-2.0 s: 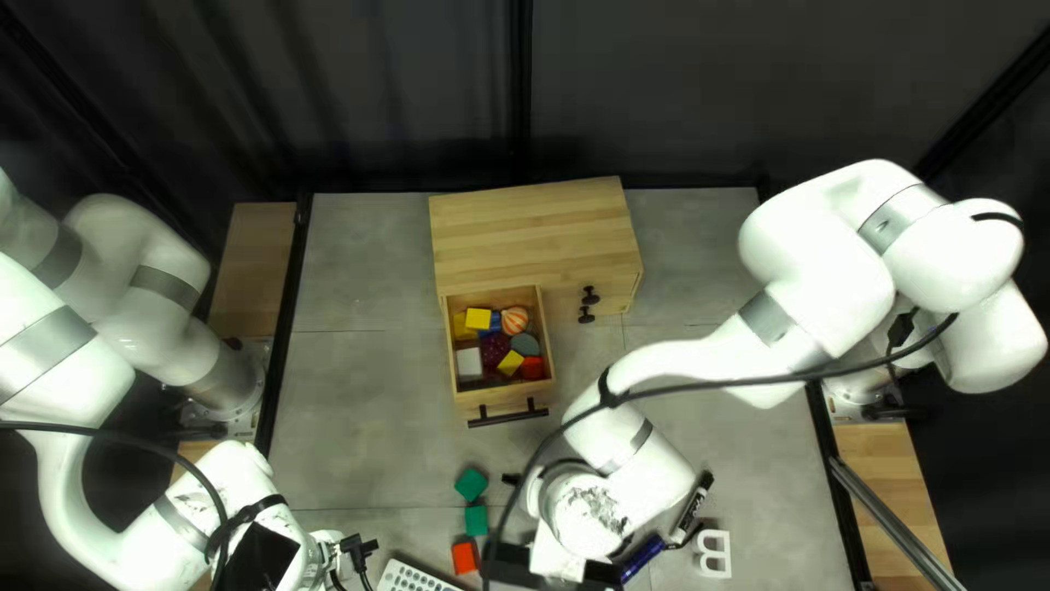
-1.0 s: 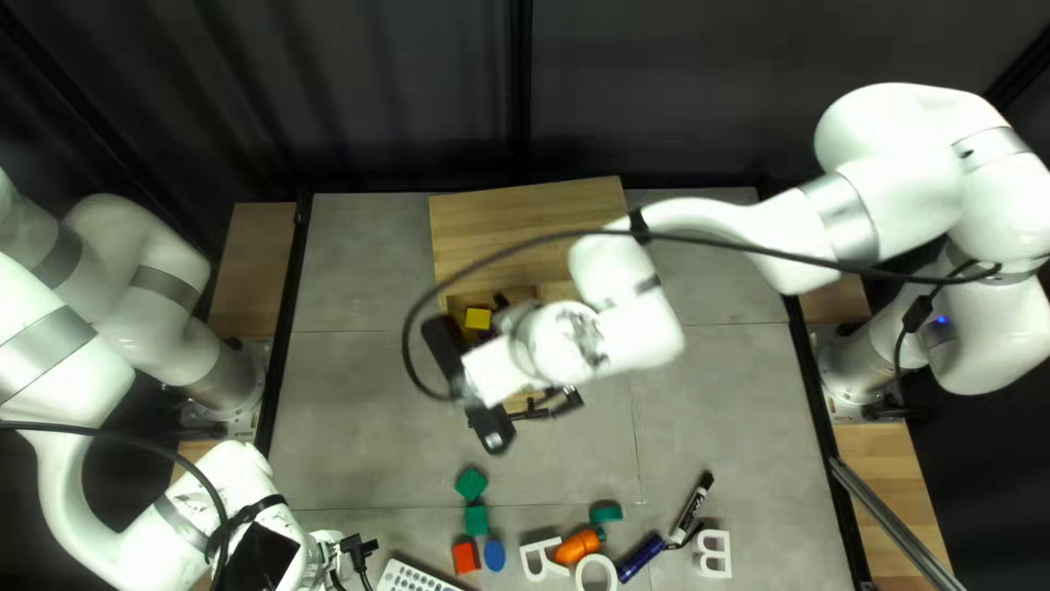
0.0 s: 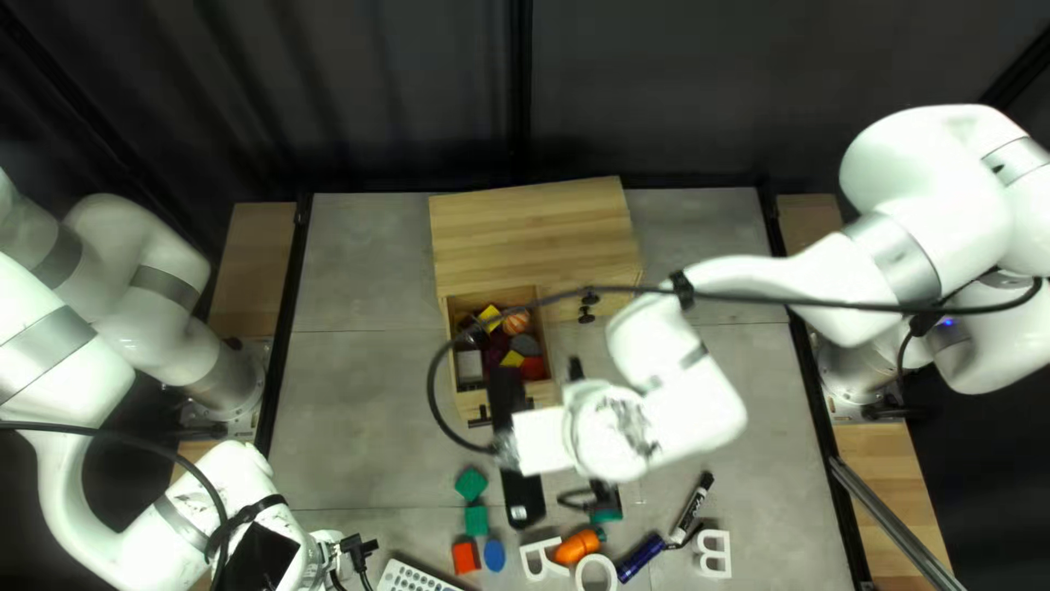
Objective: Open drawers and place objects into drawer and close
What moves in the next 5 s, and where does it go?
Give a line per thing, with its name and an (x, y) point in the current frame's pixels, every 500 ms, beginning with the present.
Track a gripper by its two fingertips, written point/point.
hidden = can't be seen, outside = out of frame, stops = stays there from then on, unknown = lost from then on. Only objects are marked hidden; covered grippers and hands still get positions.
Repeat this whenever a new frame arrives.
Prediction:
green half-round block: (605, 514) hidden hidden hidden hidden hidden hidden hidden hidden (512, 360) hidden
right gripper: (566, 404)/(579, 471) (604, 459)/(609, 524) (609, 472)/(616, 534) (613, 485)/(623, 543) (609, 494)/(616, 534) (608, 495)/(612, 522) (616, 476)/(620, 502) (598, 424)/(599, 451) (535, 341)/(535, 369) (532, 324)/(533, 384) (559, 392)/(564, 460)

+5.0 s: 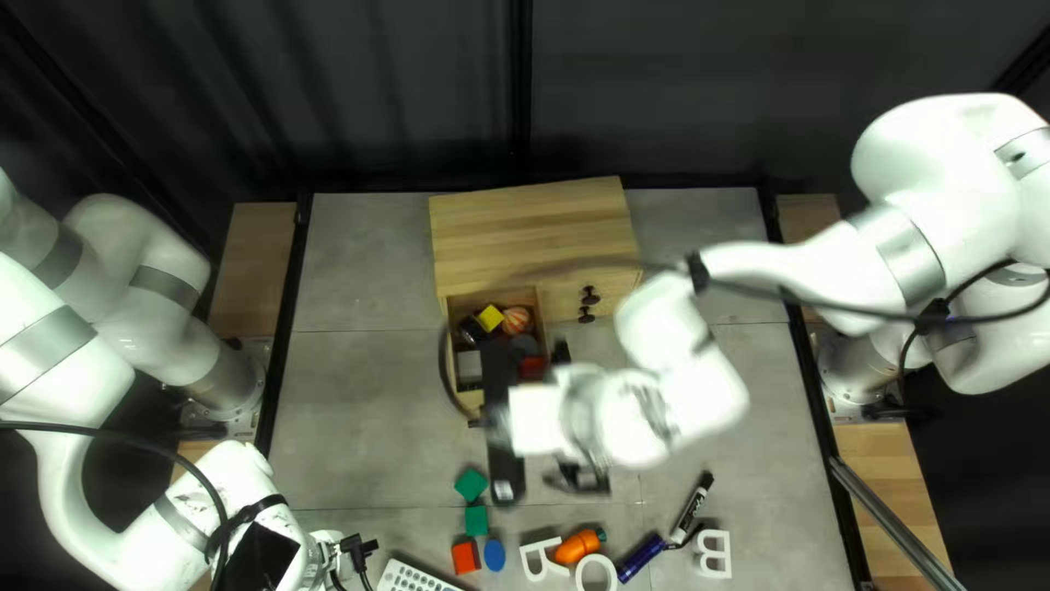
right gripper: (559, 392)/(564, 460) (580, 444)/(595, 506) (600, 496)/(625, 552) (616, 538)/(644, 590) (613, 545)/(618, 590) (609, 548)/(595, 590) (604, 549)/(591, 590) (613, 533)/(601, 570) (646, 471)/(631, 511) (679, 430)/(663, 470) (695, 424)/(682, 463)

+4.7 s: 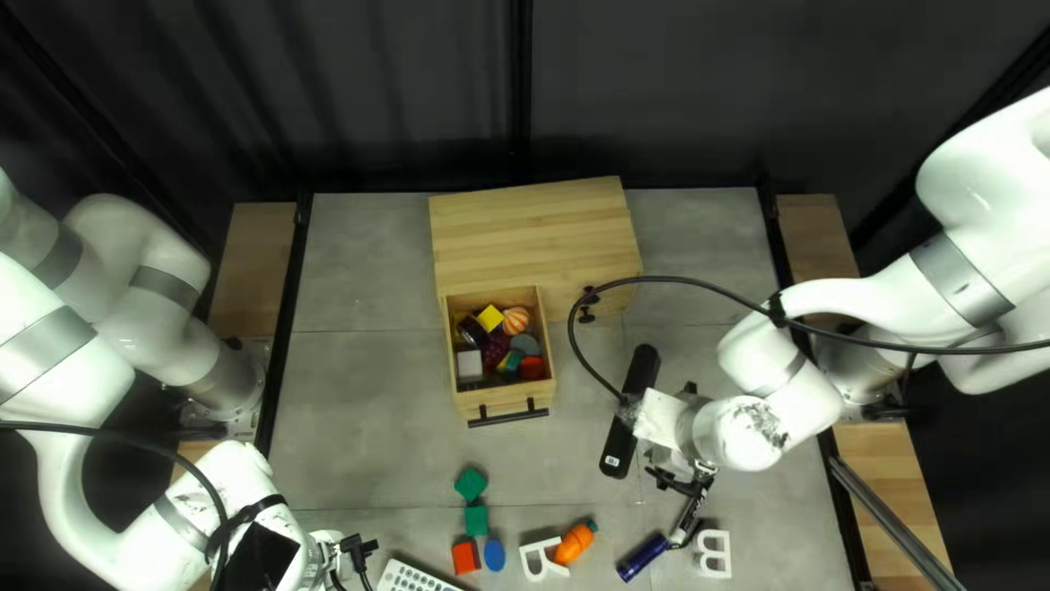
right gripper: (694, 417)/(678, 456) (696, 429)/(686, 468) (695, 430)/(686, 480) (694, 431)/(687, 492) (670, 448)/(674, 509) (633, 473)/(653, 530) (597, 498)/(632, 552) (579, 509)/(617, 560) (567, 520)/(602, 563) (573, 527)/(594, 553) (591, 504)/(612, 530)

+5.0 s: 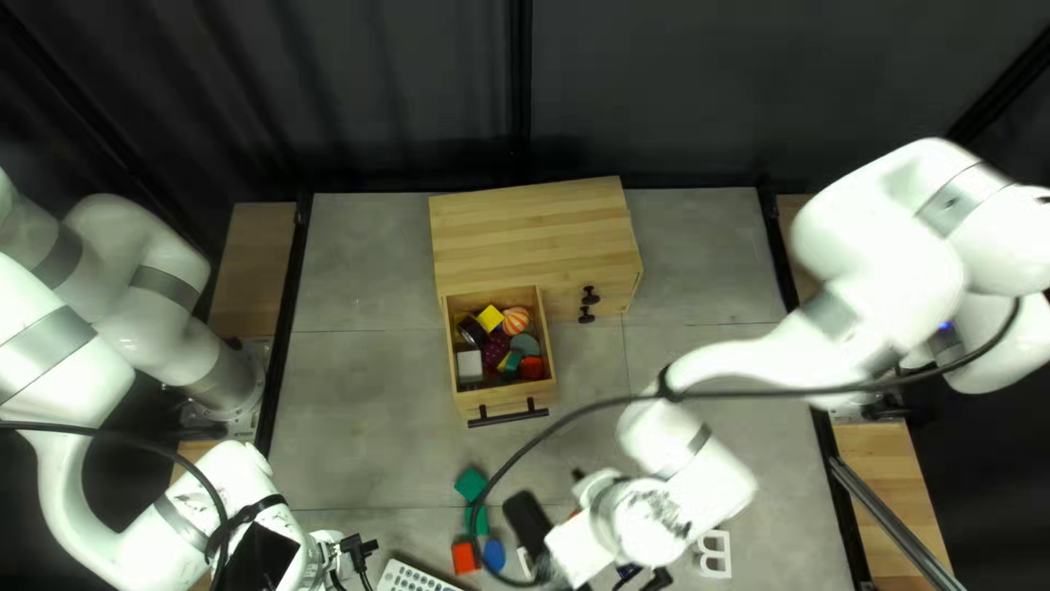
left gripper: (295, 573)/(364, 563) (295, 573)/(364, 563) (295, 573)/(364, 563) (295, 573)/(364, 563) (295, 573)/(364, 563) (295, 573)/(364, 563) (295, 573)/(364, 563) (295, 573)/(364, 563) (302, 566)/(371, 557) (342, 550)/(411, 546) (374, 545)/(443, 550)
right gripper: (594, 509)/(615, 535) (563, 444)/(577, 473) (531, 378)/(540, 411) (539, 375)/(550, 413) (597, 451)/(622, 498) (653, 524)/(691, 580) outside outside outside outside outside

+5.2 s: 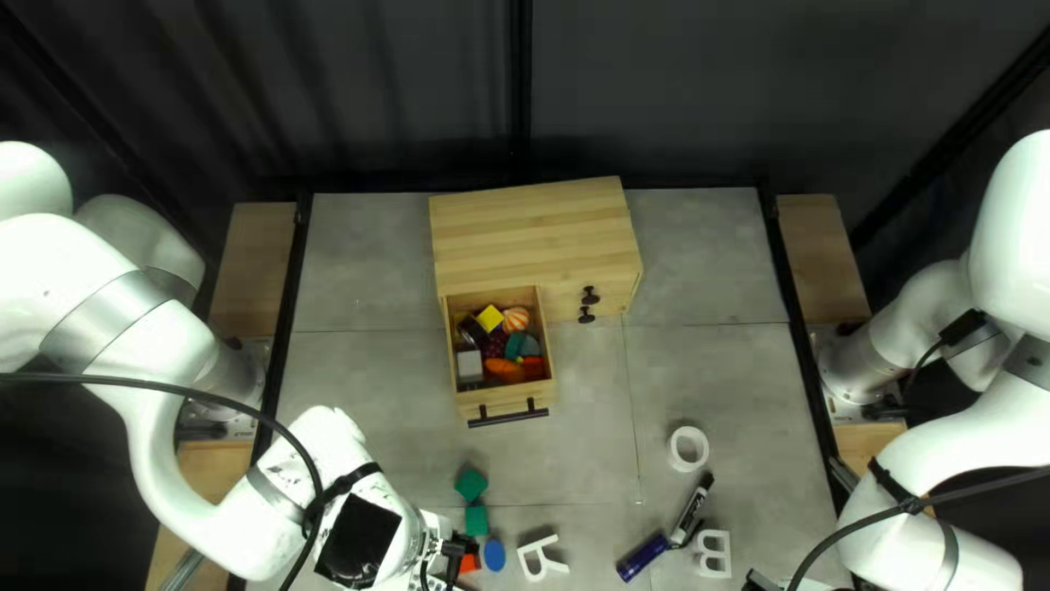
green cube: (471, 484) (471, 484) (471, 484) (471, 484) hidden hidden hidden hidden hidden (533, 358) (533, 358)
left gripper: (376, 543)/(445, 553) (400, 530)/(468, 537) (421, 516)/(487, 520) (431, 500)/(494, 500) (446, 489)/(490, 489) (452, 487)/(488, 487) (453, 491)/(489, 491) (454, 495)/(496, 496) (454, 498)/(507, 499) (453, 500)/(519, 503) (456, 528)/(523, 533)

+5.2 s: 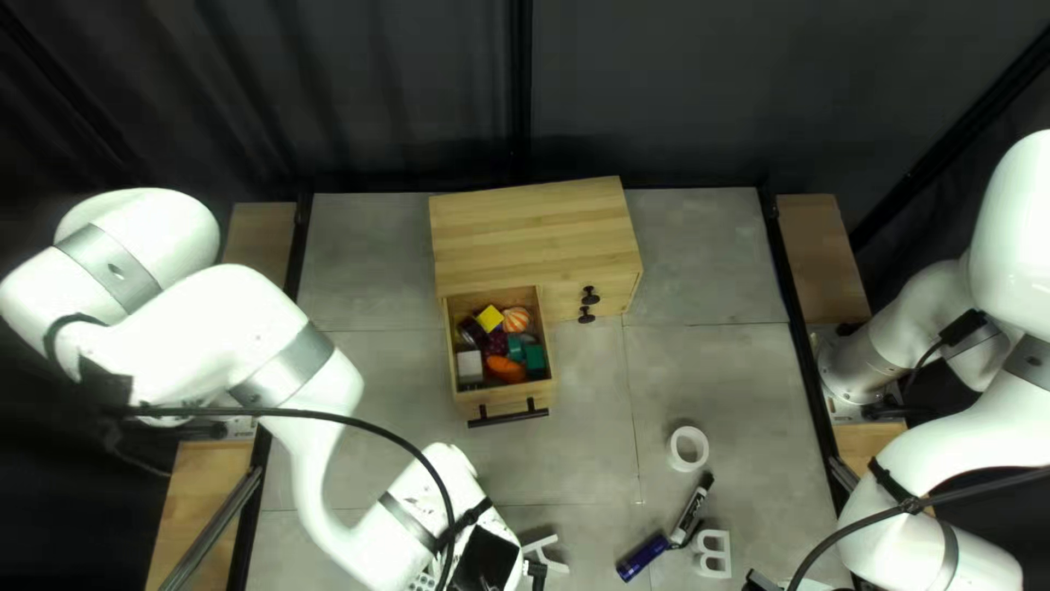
left gripper: (458, 545)/(523, 552) (459, 537)/(523, 541) (454, 520)/(510, 522) (465, 516)/(493, 516) (477, 476)/(506, 476) (487, 388)/(518, 385) (465, 389)/(524, 380) (451, 469)/(521, 467) (448, 562)/(516, 574) (438, 565)/(503, 583) (435, 537)/(491, 568)

